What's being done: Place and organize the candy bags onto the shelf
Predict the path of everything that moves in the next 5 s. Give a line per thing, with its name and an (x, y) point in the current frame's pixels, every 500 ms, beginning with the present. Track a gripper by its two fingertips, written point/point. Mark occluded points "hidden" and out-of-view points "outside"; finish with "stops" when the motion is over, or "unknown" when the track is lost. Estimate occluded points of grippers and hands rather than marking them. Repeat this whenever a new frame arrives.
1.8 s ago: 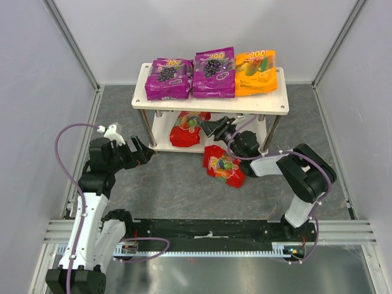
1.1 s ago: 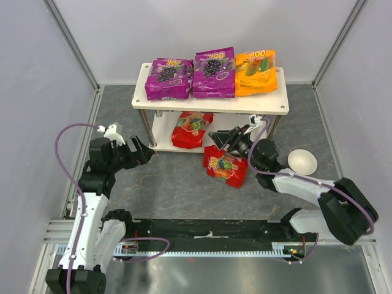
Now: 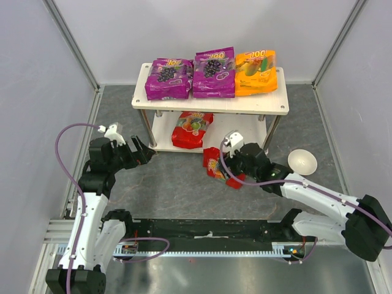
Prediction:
red candy bag: (225, 167) (226, 167) (226, 168) (228, 166) (233, 158) (231, 146) (229, 135) (226, 130) (226, 127) (228, 127) (231, 129)
robot's right gripper: (218, 168)/(231, 158) (218, 171)/(233, 158) (226, 167)/(230, 163) (229, 168)/(229, 168) (236, 158)/(236, 158) (234, 147)/(234, 147) (231, 134)/(231, 134) (229, 128)/(229, 128) (221, 121)/(232, 124) (226, 124)/(241, 128) (235, 130)/(249, 132)

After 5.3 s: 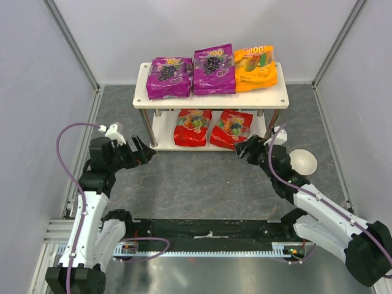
robot's right gripper: (235, 143)/(249, 148) (235, 143)/(247, 151) (235, 140)/(241, 145) (234, 139)/(235, 139) (231, 137)/(231, 137) (232, 136)/(232, 136) (233, 136)/(233, 136) (233, 136)/(233, 136) (233, 136)/(233, 136) (233, 136)/(233, 136) (233, 136)/(237, 136)

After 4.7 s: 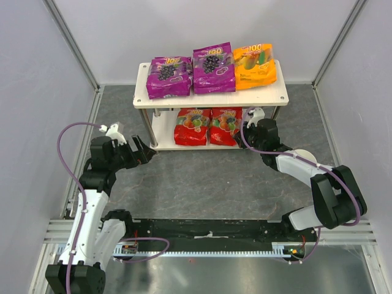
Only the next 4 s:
robot's right gripper: (234, 136)/(234, 136) (233, 136)/(241, 135) (233, 137)/(245, 136) (235, 138)/(248, 137) (236, 139)/(252, 138) (239, 142)/(254, 143) (249, 154)/(267, 155) (263, 155)/(282, 159) (268, 156)/(286, 162)

